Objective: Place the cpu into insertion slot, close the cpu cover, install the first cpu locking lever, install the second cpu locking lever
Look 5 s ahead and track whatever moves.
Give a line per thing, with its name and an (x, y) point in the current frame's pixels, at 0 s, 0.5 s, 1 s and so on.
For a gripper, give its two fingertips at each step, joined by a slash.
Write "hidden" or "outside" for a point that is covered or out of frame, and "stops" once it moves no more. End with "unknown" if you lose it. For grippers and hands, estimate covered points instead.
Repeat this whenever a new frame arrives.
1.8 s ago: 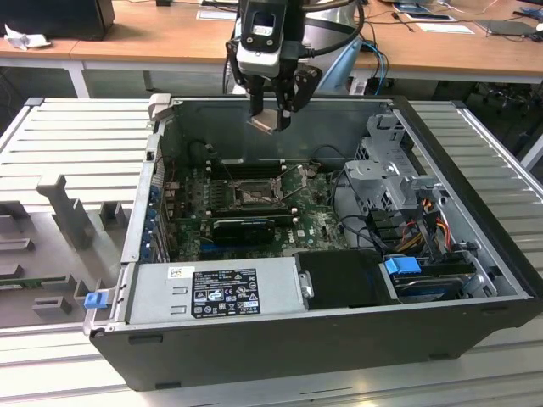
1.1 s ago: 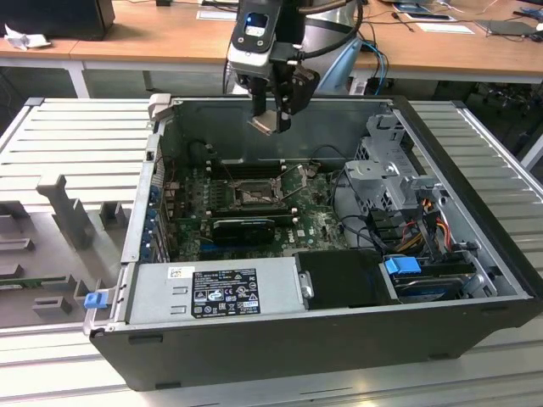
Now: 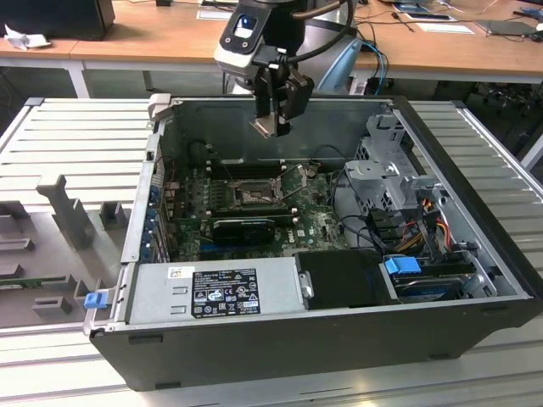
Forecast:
silver cpu chip: (271, 125) (271, 126) (271, 127) (271, 129) (271, 131) (271, 131) (271, 132) stops
gripper: (280, 135)/(264, 120) (280, 137)/(266, 121) (279, 138)/(267, 122) (279, 140)/(267, 124) (278, 142)/(266, 125) (278, 142)/(266, 126) stops

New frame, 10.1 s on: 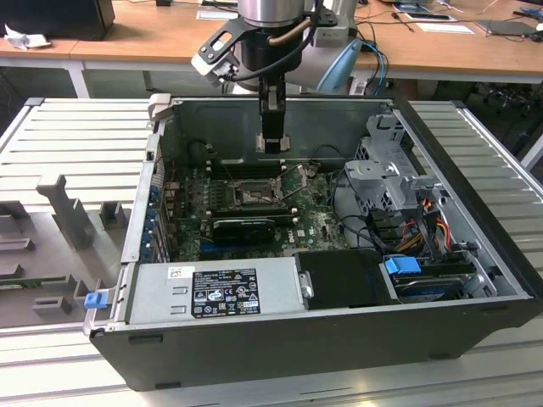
silver cpu chip: (272, 143) (272, 144) (272, 145) (272, 148) (271, 152) (270, 156) (268, 162) (265, 168) (264, 174) (264, 178) (263, 182)
gripper: (273, 154)/(272, 136) (273, 154)/(273, 137) (272, 155)/(273, 137) (272, 156)/(273, 139) (271, 161)/(272, 144) (271, 166)/(270, 148) (268, 171)/(266, 154) (265, 179)/(264, 161) (265, 185)/(263, 167) (264, 189)/(263, 172) (263, 193)/(262, 175)

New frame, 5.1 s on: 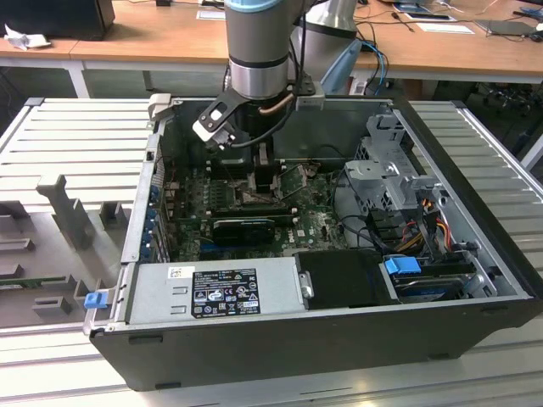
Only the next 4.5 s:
silver cpu chip: (263, 182) (260, 184) (258, 186) (257, 189) stops
gripper: (263, 193)/(261, 176) (260, 195)/(258, 177) (257, 195)/(255, 178) (256, 198)/(254, 181) stops

